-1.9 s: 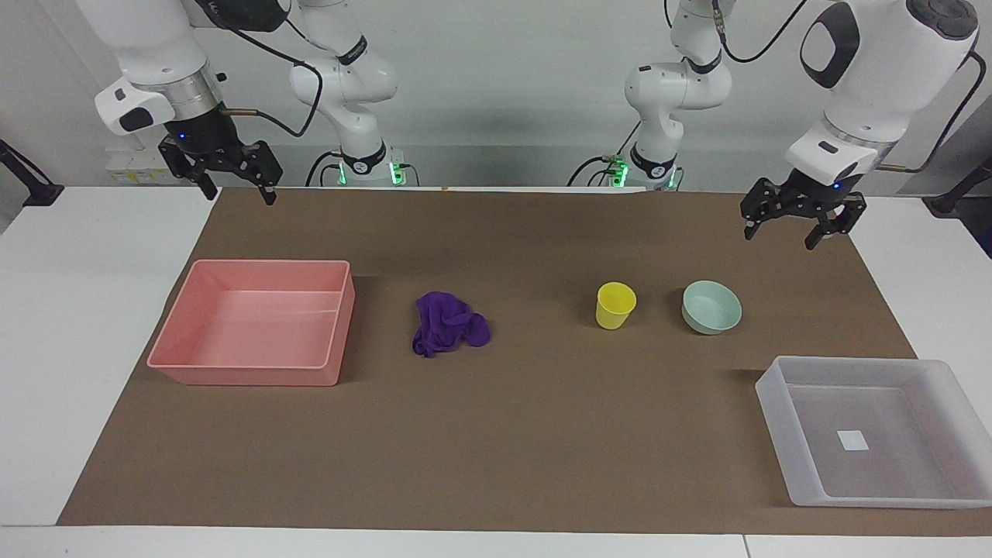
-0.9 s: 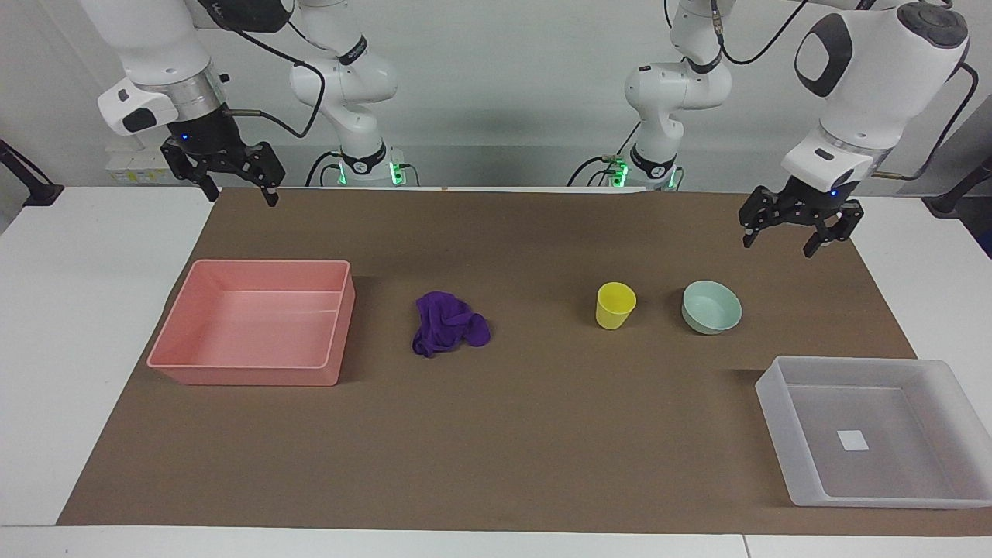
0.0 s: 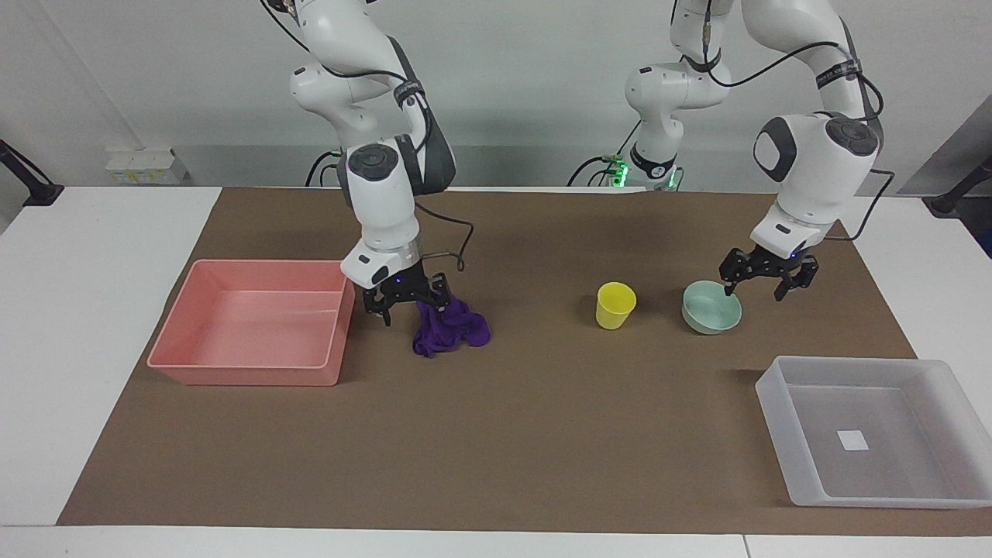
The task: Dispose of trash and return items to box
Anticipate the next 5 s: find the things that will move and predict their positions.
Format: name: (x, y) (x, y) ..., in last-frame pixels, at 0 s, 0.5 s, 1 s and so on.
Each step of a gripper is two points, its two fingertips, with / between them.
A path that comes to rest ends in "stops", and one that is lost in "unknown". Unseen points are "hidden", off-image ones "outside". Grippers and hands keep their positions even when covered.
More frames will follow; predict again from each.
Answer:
purple cloth: (449, 324) (449, 324) (451, 327) (442, 312) (378, 274) (273, 288) (271, 318) (274, 325) (279, 332) stops
pale green bowl: (711, 307) (711, 307) (711, 307) (716, 308) (752, 315) (818, 355) (860, 428) (834, 428) stops
robot's left gripper: (730, 294)/(777, 298) (722, 305)/(765, 307) (724, 308)/(741, 309) (744, 309)/(745, 309) (786, 312)/(787, 312) (854, 349)/(855, 349) (898, 420)/(900, 420) (862, 424)/(866, 424) (845, 388)/(891, 388) (736, 329)/(789, 333) (636, 318)/(681, 323)
robot's right gripper: (388, 321)/(434, 317) (414, 333)/(456, 327) (429, 334)/(442, 333) (427, 312)/(430, 312) (356, 273)/(361, 273) (251, 287)/(256, 288) (254, 323)/(258, 323) (252, 327)/(261, 327) (247, 310)/(292, 313) (214, 239)/(265, 244) (196, 190)/(251, 195)

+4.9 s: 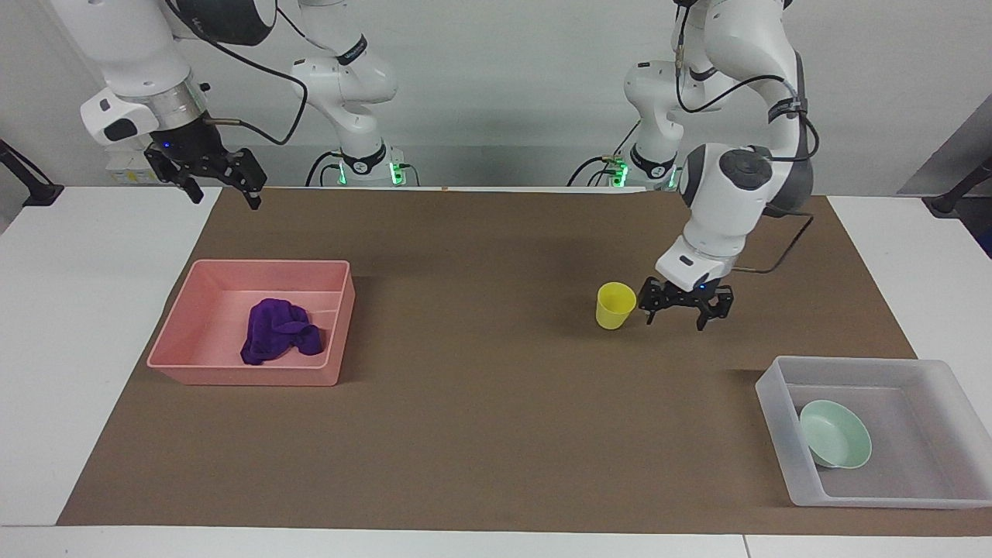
yellow cup: (615, 305) (615, 305) (617, 308) (686, 316) (788, 331) (836, 367) (851, 407) (849, 434) stops
robot's left gripper: (652, 323)/(699, 328) (622, 305)/(664, 310) (624, 310)/(639, 312) (691, 313)/(693, 313) (821, 330)/(822, 330) (860, 347)/(862, 347) (885, 410)/(887, 410) (857, 416)/(879, 414) (828, 342)/(881, 344) (772, 260)/(827, 267) (748, 224)/(803, 234)

